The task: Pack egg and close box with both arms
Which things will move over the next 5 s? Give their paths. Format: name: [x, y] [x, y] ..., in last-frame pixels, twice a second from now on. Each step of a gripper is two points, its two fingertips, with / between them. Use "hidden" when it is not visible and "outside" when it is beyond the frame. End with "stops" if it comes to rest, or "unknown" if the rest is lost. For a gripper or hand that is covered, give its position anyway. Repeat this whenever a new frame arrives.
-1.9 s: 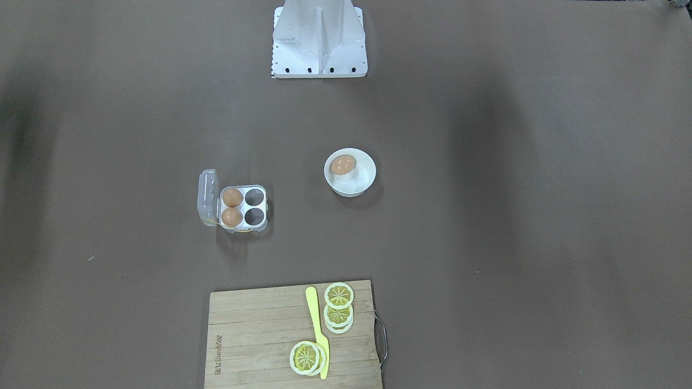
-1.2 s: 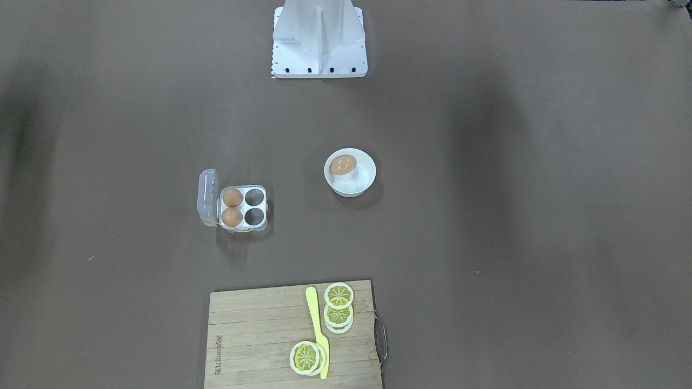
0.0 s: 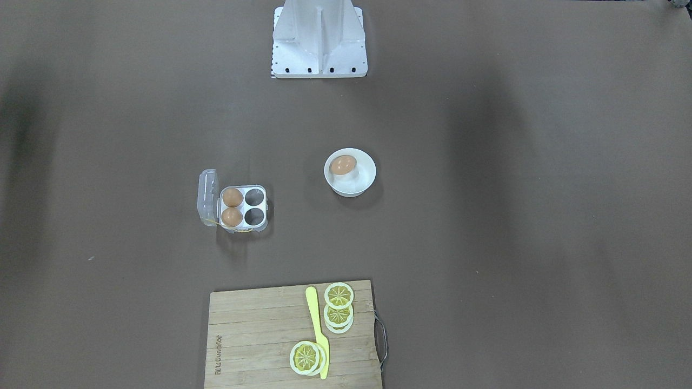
robot's left gripper: outside outside outside/[662, 146] [581, 178]/[541, 155] [469, 179]/[435, 154] [408, 181]/[380, 157] [372, 176]/[349, 155] [362, 167]/[341, 149] [360, 167]/[342, 151] [358, 167]/[343, 153] [353, 169]/[337, 155]

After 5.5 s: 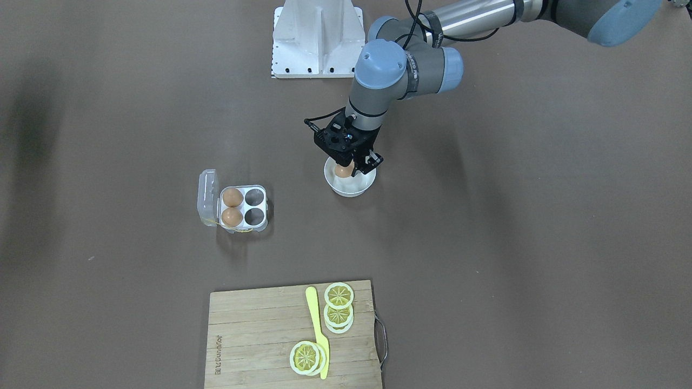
brown egg: [343, 168] [342, 166] [342, 165] [339, 167] [334, 170] [291, 175] [244, 180] [247, 184] stops
robot's left gripper: [354, 174]/[339, 162] [350, 171]/[336, 159] [351, 172]/[337, 161] [351, 171]/[337, 160] [342, 177]/[327, 165] [303, 189]/[288, 176] [251, 190]/[237, 176] [251, 194]/[237, 181] [259, 196]/[246, 184] [257, 197]/[244, 185] [252, 195]/[239, 184]

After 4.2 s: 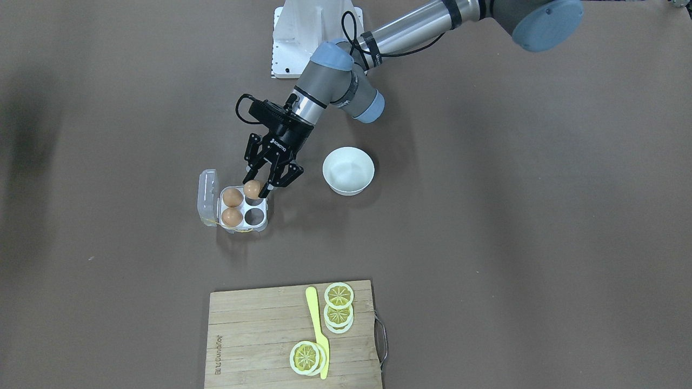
robot's left gripper: [259, 196]/[246, 185] [255, 197]/[242, 186] [250, 194]/[238, 182] [250, 195]/[236, 183] [260, 198]/[232, 175] [255, 197]/[226, 173] [294, 225]/[259, 200] [379, 244]/[344, 229] [498, 248]/[458, 243] [631, 246]/[582, 241] outside/[652, 225]
robot's right gripper: outside outside outside outside outside outside outside outside [17, 205]/outside [99, 198]/[52, 203] [156, 194]/[146, 195]

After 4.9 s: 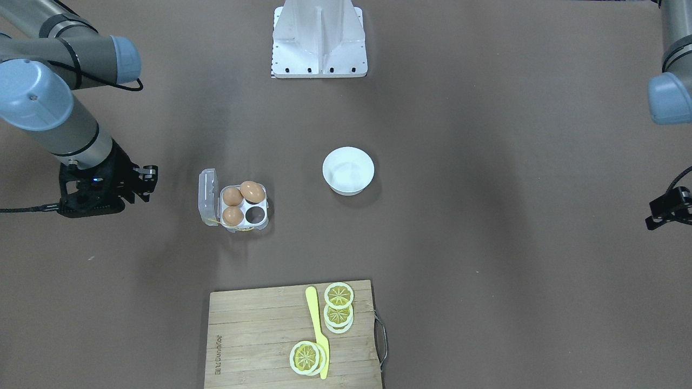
clear plastic egg box lid: [209, 197] [222, 199] [235, 202] [241, 203] stops
robot's left gripper: outside/[647, 226] outside/[667, 218] outside/[678, 217] outside/[690, 216] outside outside outside outside outside outside outside
robot's right gripper: [151, 194]/[134, 196] [202, 193]/[202, 193] [241, 201]/[241, 201] [236, 210]/[236, 210] [133, 226]/[133, 226] outside outside outside outside outside outside

